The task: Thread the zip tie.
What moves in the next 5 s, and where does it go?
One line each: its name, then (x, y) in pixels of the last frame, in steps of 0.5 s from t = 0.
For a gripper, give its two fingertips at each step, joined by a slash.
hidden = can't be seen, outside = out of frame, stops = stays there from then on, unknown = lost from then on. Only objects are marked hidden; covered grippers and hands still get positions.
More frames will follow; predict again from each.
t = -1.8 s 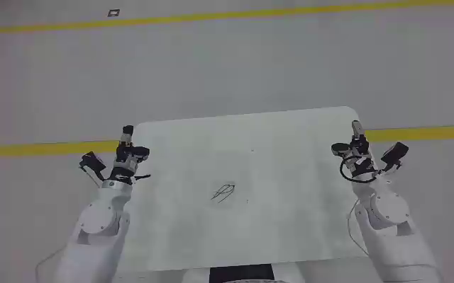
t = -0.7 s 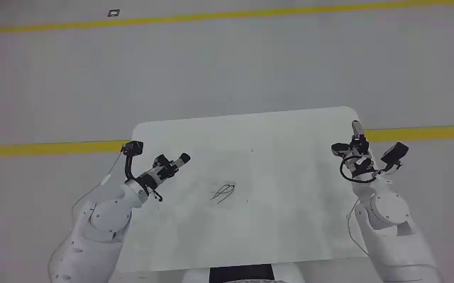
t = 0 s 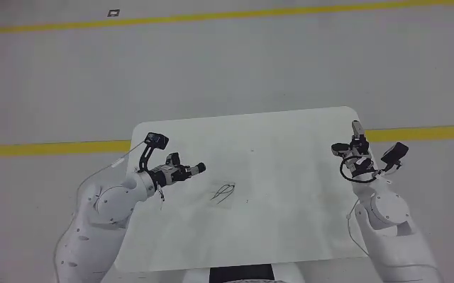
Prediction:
robot's left gripper: (176, 159)/(205, 167) (186, 158)/(215, 183) (195, 158)/(220, 189) (201, 159)/(223, 192) (211, 163)/(228, 197) (210, 166)/(226, 200) (211, 167)/(227, 202) (214, 171)/(226, 201) (221, 187)/(221, 189) (221, 187)/(223, 195) (220, 187)/(223, 198)

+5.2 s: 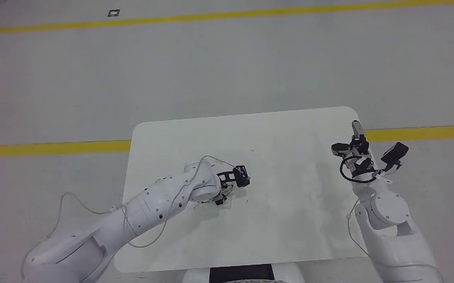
black zip tie: (227, 195) (227, 194) (226, 194) (224, 193) (224, 193) (224, 193) (224, 193) (224, 193) (222, 192) (216, 190) (210, 187)
robot's left gripper: (220, 186)/(223, 199) (221, 192)/(222, 192) (222, 188)/(222, 189) (217, 191)/(218, 194) (218, 191)/(219, 198) (218, 191)/(220, 196) (219, 193)/(219, 194) (220, 191)/(220, 192) (218, 190)/(218, 190) (214, 187)/(214, 187) (209, 185)/(209, 186)

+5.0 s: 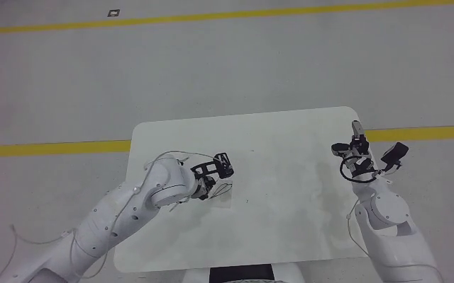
black zip tie: (210, 187) (206, 185) (204, 188) (199, 186) (196, 184) (192, 184) (192, 183) (191, 179) (190, 176) stops
robot's left gripper: (209, 185)/(209, 186) (204, 188)/(204, 188) (202, 192)/(203, 192) (199, 188)/(199, 189) (196, 186)/(197, 187) (192, 186)/(192, 186) (191, 184)/(191, 185) (192, 183)/(192, 183) (188, 174)/(188, 174) stops
robot's right gripper: (357, 119)/(337, 145) (357, 119)/(337, 145) (357, 119)/(337, 145) (357, 119)/(337, 144) (357, 119)/(337, 144) (357, 119)/(337, 144) (357, 119)/(337, 144) (357, 119)/(337, 145) (357, 119)/(337, 145) (322, 119)/(309, 146) (283, 119)/(284, 146)

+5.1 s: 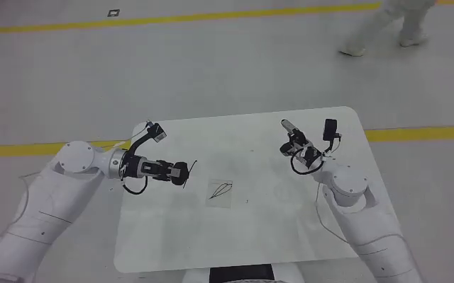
robot's right gripper: (283, 119)/(284, 146) (262, 121)/(268, 147) (241, 122)/(249, 148) (236, 125)/(235, 155) (221, 133)/(218, 164) (225, 139)/(215, 174) (219, 144)/(211, 180) (215, 145)/(206, 181) (217, 143)/(204, 178) (206, 155)/(200, 173) (202, 159)/(199, 168)

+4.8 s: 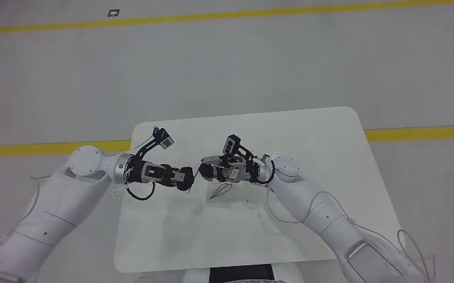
black zip tie: (194, 178) (194, 178) (194, 178) (195, 177) (199, 174) (209, 166) (206, 157) (204, 151) (203, 149) (204, 145) (204, 149)
robot's left gripper: (194, 180)/(194, 180) (194, 180)/(194, 180) (194, 180)/(194, 180) (194, 180)/(194, 180) (194, 180)/(194, 180) (193, 182)/(187, 176) (197, 174)/(189, 162) (204, 163)/(198, 150) (207, 160)/(200, 144) stops
robot's right gripper: (203, 159)/(199, 170) (203, 159)/(200, 169) (203, 161)/(201, 168) (202, 162)/(200, 167) (204, 163)/(204, 164) (221, 152)/(221, 152) (222, 145)/(222, 145) (216, 139)/(216, 139) (213, 139)/(213, 140) (213, 137)/(213, 137) (209, 143)/(209, 143)

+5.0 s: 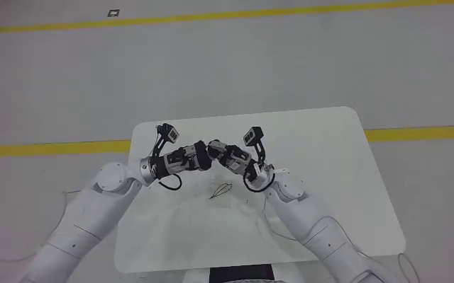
black zip tie: (204, 149) (209, 152) (209, 154) (209, 154) (206, 156) (200, 162) (194, 165) (192, 172) stops
robot's left gripper: (210, 160)/(202, 145) (212, 155)/(209, 149) (213, 156)/(211, 150) (212, 153)/(211, 153) (209, 153)/(209, 153) (202, 160)/(202, 160) (196, 165)/(196, 165) (195, 171)/(195, 171) stops
robot's right gripper: (209, 143)/(209, 143) (215, 149)/(214, 149) (215, 150)/(215, 150) (214, 150)/(214, 150) (220, 146)/(218, 153) (234, 145)/(222, 164) (228, 159)/(215, 180) (223, 156)/(212, 177) (209, 166)/(203, 177) (201, 170)/(198, 178) (199, 169)/(197, 175)

